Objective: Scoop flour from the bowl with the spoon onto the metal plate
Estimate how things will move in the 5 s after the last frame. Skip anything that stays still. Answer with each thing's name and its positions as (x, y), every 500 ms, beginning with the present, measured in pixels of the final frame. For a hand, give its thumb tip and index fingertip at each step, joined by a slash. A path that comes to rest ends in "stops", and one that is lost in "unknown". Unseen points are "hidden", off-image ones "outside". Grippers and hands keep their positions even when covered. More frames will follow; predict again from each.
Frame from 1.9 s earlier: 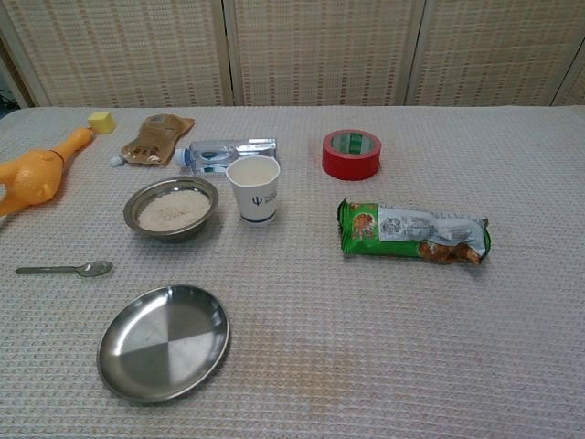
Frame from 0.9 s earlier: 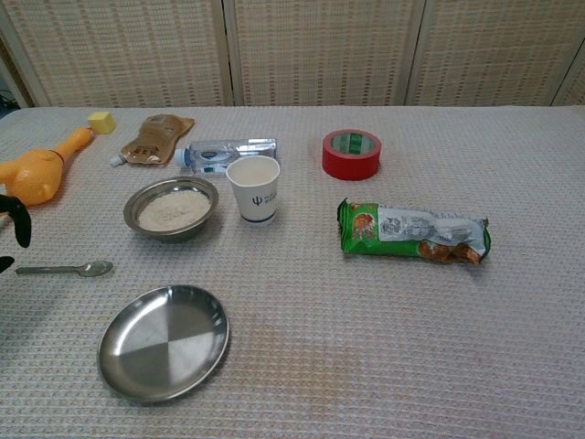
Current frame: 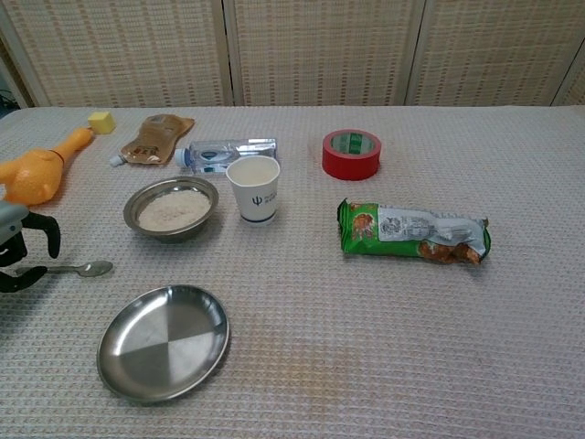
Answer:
clear plastic spoon: (69, 269) (69, 269) (65, 271) (61, 271) (65, 241) (99, 190) (143, 177) (138, 188) (136, 194) (142, 202) (147, 207)
five-fingered robot hand: (46, 269)/(54, 256) (46, 273)/(54, 262) (44, 275)/(48, 265) (39, 273)/(43, 265) (40, 243)/(44, 234) (74, 189)/(79, 181) (115, 168)/(119, 161) (112, 180)/(119, 173) (113, 187)/(120, 179) (118, 196)/(124, 188) (123, 200)/(130, 193)

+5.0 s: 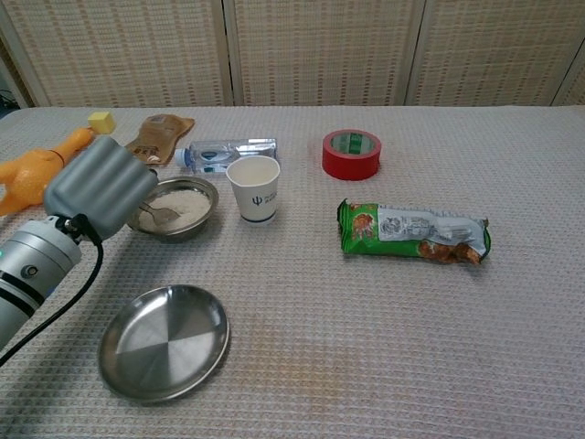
clear plastic spoon: (147, 207) (139, 199) (137, 199) (138, 191) (160, 166) (196, 147) (216, 146) (228, 145) (237, 145) (230, 132) (223, 149)
five-fingered robot hand: (123, 200)/(130, 193) (112, 191)/(119, 183) (110, 193)/(114, 185) (111, 187)/(114, 180) (130, 164)/(132, 157) (164, 141)/(166, 134) (186, 138)/(189, 130) (201, 132)/(205, 123) (215, 130)/(221, 122) (206, 118)/(212, 110) (193, 137)/(198, 128)

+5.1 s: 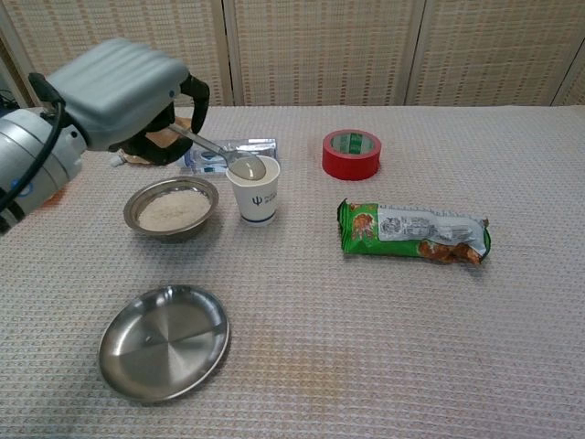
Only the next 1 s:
clear plastic spoon: (222, 152) (165, 299) (180, 324)
five-fingered robot hand: (190, 141)/(195, 132) (133, 287)/(140, 279) (130, 315)/(170, 277)

